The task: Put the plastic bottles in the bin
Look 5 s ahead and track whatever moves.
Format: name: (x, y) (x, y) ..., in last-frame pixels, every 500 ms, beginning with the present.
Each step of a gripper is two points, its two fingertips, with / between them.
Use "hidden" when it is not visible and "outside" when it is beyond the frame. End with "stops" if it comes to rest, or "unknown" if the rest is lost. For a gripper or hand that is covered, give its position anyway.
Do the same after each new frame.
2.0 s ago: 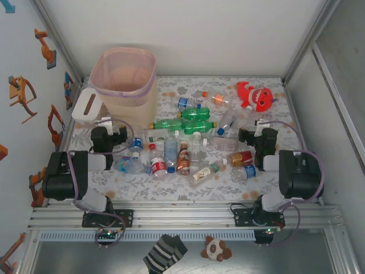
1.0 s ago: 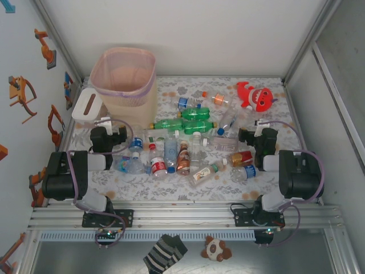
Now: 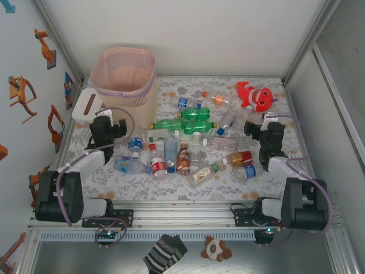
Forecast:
clear bottle with colorful label: (132, 166) (132, 166) (132, 166) (132, 166) (132, 166) (132, 166) (130, 165) (128, 164) (121, 156) (108, 132) (99, 92)
robot's left gripper: (100, 122)/(120, 121) (95, 134)/(115, 127) (102, 156)/(117, 141) (109, 172)/(119, 154) (118, 172)/(126, 153) (122, 173)/(128, 155) (125, 173)/(130, 157) (122, 170)/(126, 156) (111, 160)/(115, 148) (99, 130)/(106, 121) (91, 85)/(101, 82)
robot's right gripper: (250, 121)/(269, 123) (254, 120)/(273, 124) (254, 125)/(272, 130) (254, 126)/(272, 132) (256, 125)/(274, 131) (258, 124)/(276, 130) (259, 124)/(277, 131) (260, 126)/(278, 133) (260, 126)/(278, 133) (261, 122)/(278, 129) (262, 117)/(280, 124)

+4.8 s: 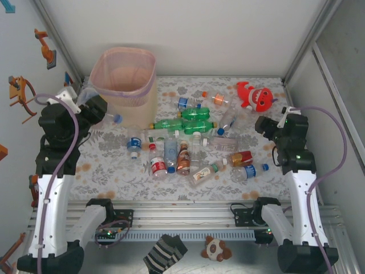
clear bottle with colorful label: (99, 107) (101, 71) (104, 55) hidden hidden hidden hidden hidden hidden hidden hidden
robot's left gripper: (92, 102)/(102, 97) (93, 62)/(104, 60) (106, 48)/(117, 47) (117, 67)/(126, 69) (122, 89)/(131, 91) (121, 92)/(134, 95) (114, 75)/(130, 77) (111, 69)/(128, 69) (116, 90)/(132, 90) (117, 127)/(132, 126) (124, 146)/(137, 145)
robot's right gripper: (262, 119)/(279, 126) (263, 116)/(281, 123) (264, 113)/(282, 120) (262, 112)/(280, 119) (261, 113)/(278, 120) (261, 113)/(278, 120) (262, 111)/(280, 117) (262, 113)/(281, 120) (260, 119)/(279, 125) (257, 127)/(274, 132) (256, 127)/(273, 133)

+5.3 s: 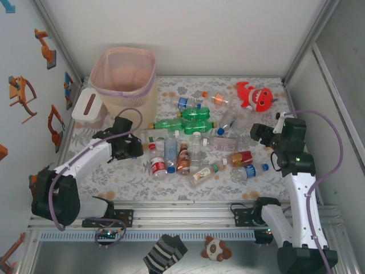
blue-label bottle with white cap: (134, 142) (134, 142) (134, 142) (133, 141) (130, 138) (125, 133) (117, 115) (117, 91) (116, 68) (124, 62) (129, 69)
robot's left gripper: (128, 154)/(139, 152) (130, 158)/(138, 157) (131, 158)/(137, 158) (131, 158)/(136, 157) (128, 156)/(133, 155) (125, 154)/(130, 154) (117, 140)/(123, 139) (115, 115)/(122, 114) (115, 92)/(121, 91) (123, 81)/(129, 81) (126, 88)/(131, 89)
robot's right gripper: (255, 127)/(273, 133) (255, 127)/(273, 133) (256, 128)/(273, 134) (256, 128)/(273, 134) (256, 129)/(274, 134) (257, 130)/(275, 136) (257, 127)/(275, 133) (257, 121)/(275, 126) (259, 116)/(277, 121) (260, 113)/(279, 119) (261, 113)/(280, 119)

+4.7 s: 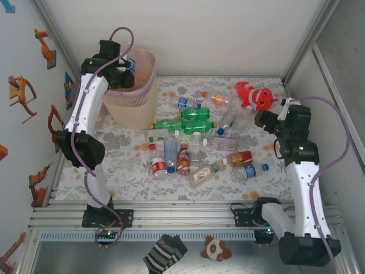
blue-label bottle with white cap: (128, 62) (129, 74) (129, 69) (128, 64) (128, 61) (129, 67) (130, 79) hidden hidden hidden hidden
robot's left gripper: (125, 82)/(131, 82) (125, 94)/(131, 94) (125, 94)/(130, 94) (125, 89)/(131, 89) (124, 79)/(130, 79) (127, 88)/(132, 88) (128, 100)/(133, 101) (125, 102)/(134, 102) (122, 95)/(134, 96) (117, 84)/(127, 84) (118, 84)/(123, 84)

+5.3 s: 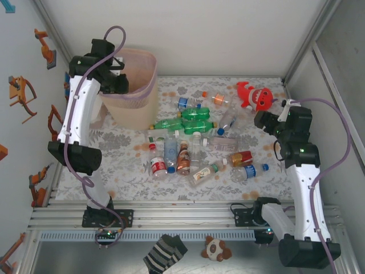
blue-label bottle with blue cap: (248, 172) (248, 172) (248, 172) (248, 172) (248, 172) (253, 166) (258, 160) (263, 155) (254, 130) (244, 104) (221, 111)
robot's left gripper: (122, 89)/(126, 89) (122, 83)/(126, 83) (122, 82)/(127, 82) (121, 95)/(128, 95) (123, 101)/(130, 101) (125, 101)/(132, 101) (126, 101)/(133, 101) (128, 98)/(136, 98) (144, 90)/(151, 92) (166, 90)/(171, 99) (196, 99)/(198, 114)
robot's right gripper: (260, 114)/(278, 120) (259, 116)/(277, 123) (254, 126)/(270, 135) (253, 152)/(262, 168) (250, 165)/(256, 177) (247, 168)/(253, 180) (250, 168)/(255, 179) (263, 147)/(269, 157) (252, 117)/(261, 120) (239, 108)/(245, 103) (212, 122)/(216, 112)

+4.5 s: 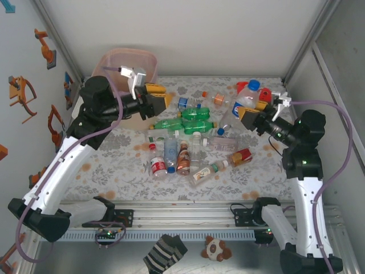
blue-label bottle with blue cap: (244, 104) (221, 111) (202, 117) (199, 117) (192, 112) (166, 88) (140, 68) (134, 68) (139, 78) hidden hidden
robot's left gripper: (165, 90)/(171, 98) (196, 99)/(198, 114) (206, 108)/(206, 122) (205, 110)/(205, 123) (197, 106)/(199, 118) (166, 80)/(175, 88) (127, 54)/(138, 57) (132, 59)/(141, 59) (139, 82)/(148, 82) (145, 101)/(153, 102) (144, 105)/(152, 106)
robot's right gripper: (239, 108)/(246, 103) (213, 122)/(216, 112) (200, 126)/(201, 115) (198, 128)/(200, 115) (202, 131)/(207, 112) (205, 130)/(212, 112) (208, 131)/(216, 113) (213, 133)/(221, 115) stops

